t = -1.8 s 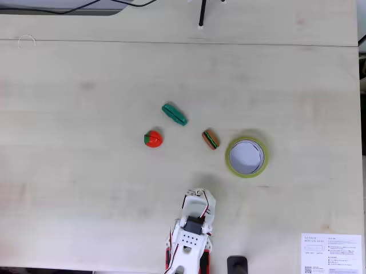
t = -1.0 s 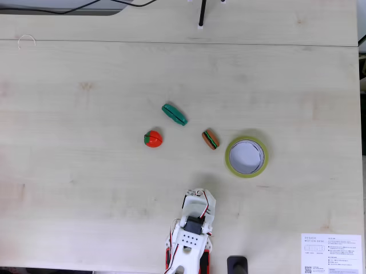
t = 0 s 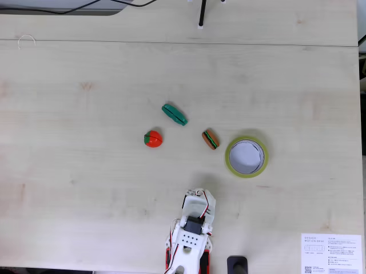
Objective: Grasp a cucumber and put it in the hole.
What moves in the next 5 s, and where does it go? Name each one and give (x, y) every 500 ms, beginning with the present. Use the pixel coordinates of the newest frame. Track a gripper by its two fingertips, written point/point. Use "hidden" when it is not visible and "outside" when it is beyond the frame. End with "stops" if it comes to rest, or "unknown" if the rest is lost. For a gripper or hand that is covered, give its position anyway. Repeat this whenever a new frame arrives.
gripper: (207, 192)/(207, 192) (207, 192)/(207, 192) (207, 192)/(207, 192) (210, 186)/(210, 186) (217, 174)/(217, 174) (222, 147)/(217, 146) (193, 133)/(183, 135) (193, 125)/(175, 130) (189, 115)/(171, 124) (187, 108)/(171, 116) (183, 111)/(167, 121)

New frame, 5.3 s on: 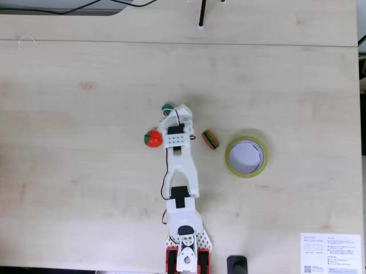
green toy cucumber: (174, 115) (174, 115) (177, 113) (176, 113) (176, 113) (176, 115) (179, 114) (196, 109) (215, 115) (231, 128) (246, 140)
gripper: (179, 111)/(164, 120) (181, 108)/(169, 115) (188, 119)/(181, 123) (187, 121)/(182, 125) (186, 121)/(180, 124) (184, 120)/(179, 124) (187, 118)/(181, 121) (201, 110)/(195, 113) (241, 119)/(234, 119) (264, 136)/(257, 135) (261, 150)/(254, 148)

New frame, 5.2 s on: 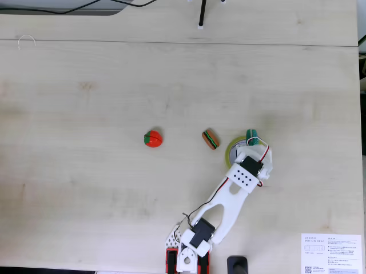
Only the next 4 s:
green toy cucumber: (253, 145) (250, 151) (247, 157) stops
gripper: (259, 152)/(252, 151) (258, 153)/(245, 151) (259, 152)/(233, 148) (239, 160)/(218, 158) (221, 172)/(211, 172) (220, 175)/(212, 175) (216, 176)/(206, 174) (209, 176)/(205, 176) (206, 183)/(204, 183)

